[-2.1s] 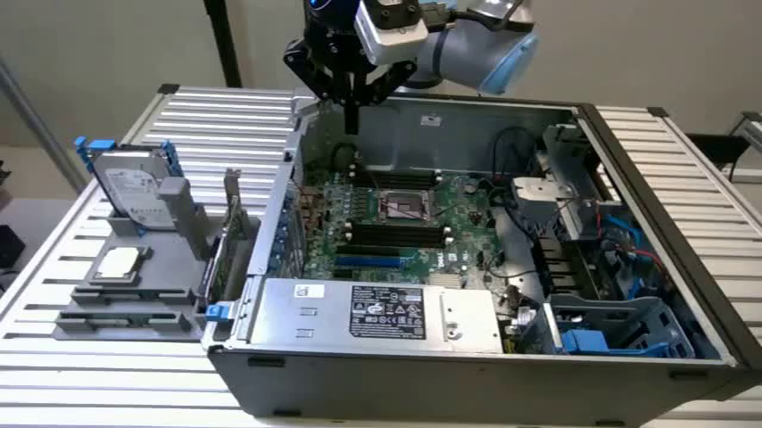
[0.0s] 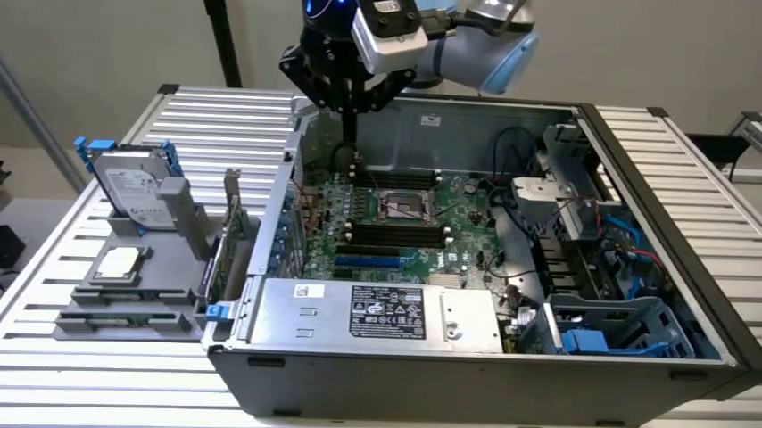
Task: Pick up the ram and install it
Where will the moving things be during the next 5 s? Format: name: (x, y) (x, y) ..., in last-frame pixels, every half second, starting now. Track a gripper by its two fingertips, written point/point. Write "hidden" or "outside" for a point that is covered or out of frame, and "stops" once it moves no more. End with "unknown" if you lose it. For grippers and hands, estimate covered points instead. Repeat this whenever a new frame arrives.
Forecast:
gripper: (351, 134)/(350, 134) (346, 143)/(346, 143) (334, 151)/(333, 151) (313, 155)/(312, 155) (289, 160)/(289, 160) (266, 164)/(265, 164) (241, 168)/(241, 168) (216, 172)/(215, 172) (190, 176)/(190, 176) (164, 180)/(163, 180) (136, 185)/(136, 185)

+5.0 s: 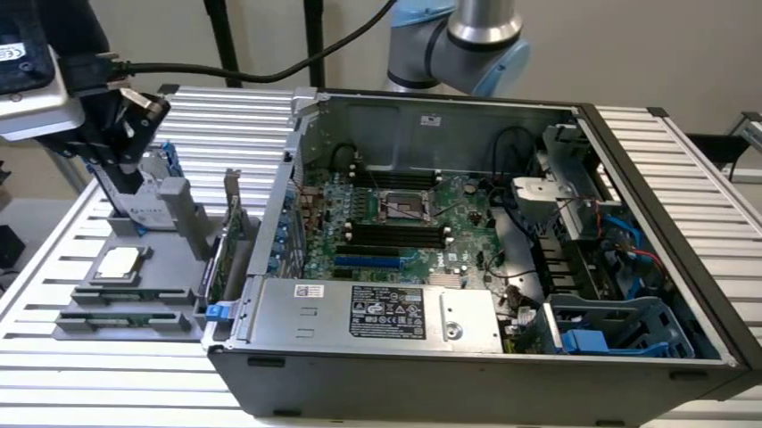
gripper: (136, 185)/(136, 185) (109, 188)/(108, 188) (81, 191)/(81, 191) (54, 193)/(54, 193) (46, 194)/(45, 194) stops

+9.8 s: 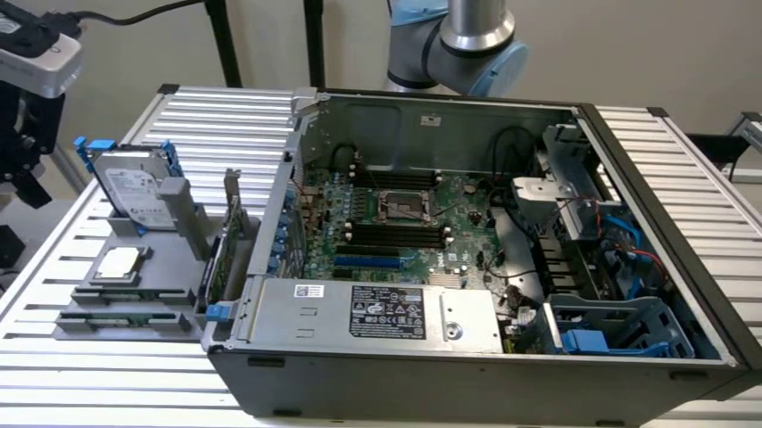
gripper: (38, 198)/(38, 199) (38, 200)/(38, 200) (39, 202)/(38, 203) (40, 205)/(40, 206) (42, 209)/(42, 209) (49, 213)/(49, 213) (59, 217)/(58, 217) (72, 220)/(71, 221) (81, 218)/(69, 234) (86, 221)/(71, 243) (91, 228)/(76, 249)

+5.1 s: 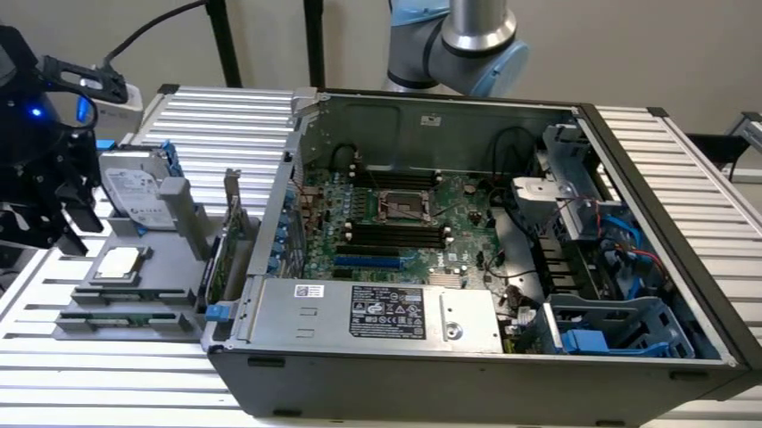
gripper: (91, 229)/(77, 250) (95, 235)/(81, 256) (99, 241)/(85, 262) (102, 247)/(89, 268) (105, 253)/(93, 274) (109, 259)/(96, 280) (112, 265)/(100, 286) (114, 271)/(103, 292) (117, 276)/(106, 297) (120, 281)/(109, 302) (123, 285)/(112, 305)

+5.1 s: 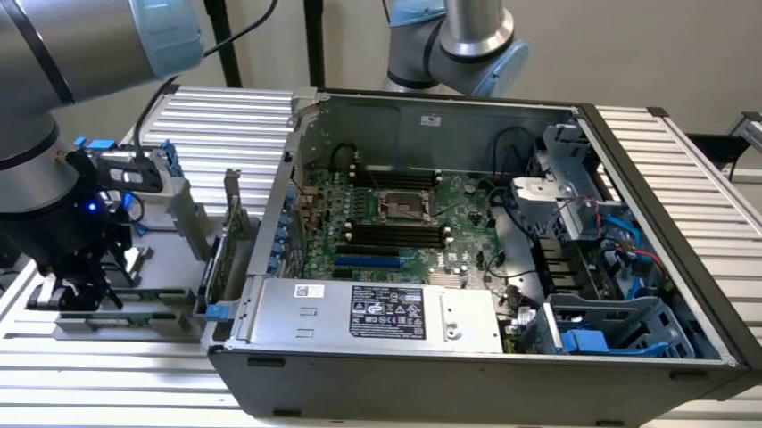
gripper: (123, 286)/(113, 306) (125, 289)/(115, 310) (126, 293)/(116, 313) (128, 296)/(118, 316) (130, 299)/(120, 319) (131, 302)/(122, 322) (133, 305)/(124, 326) stops

